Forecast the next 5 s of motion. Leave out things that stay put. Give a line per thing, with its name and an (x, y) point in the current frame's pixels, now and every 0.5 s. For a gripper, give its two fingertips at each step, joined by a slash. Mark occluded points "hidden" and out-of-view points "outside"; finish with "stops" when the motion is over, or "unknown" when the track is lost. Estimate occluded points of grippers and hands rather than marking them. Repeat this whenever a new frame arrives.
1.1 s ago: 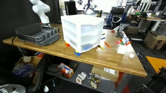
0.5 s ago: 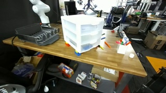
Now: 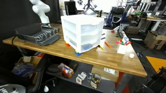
gripper: (159, 10)/(151, 11) (149, 18)/(141, 19) (144, 21)/(137, 22) (139, 24)/(133, 27) (129, 35)/(127, 41) (128, 38)/(127, 43) (126, 36)/(126, 42) (120, 37)/(121, 43) (118, 39)/(119, 45) (118, 41)/(118, 45) (118, 43)/(118, 44)

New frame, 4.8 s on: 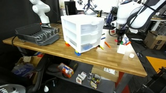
pink marker: (120, 44) (119, 41) (119, 39) (118, 36) (119, 40) (120, 51) (121, 58) (119, 56) (117, 59) stops
gripper: (118, 42)/(118, 45) (118, 41)/(118, 42) (119, 38)/(119, 38) (116, 32)/(115, 33) (113, 36)/(113, 36) (117, 51)/(116, 51) (118, 59)/(118, 60) (116, 57)/(116, 58) (115, 54)/(116, 58) (115, 50)/(115, 56) (113, 50)/(111, 56)

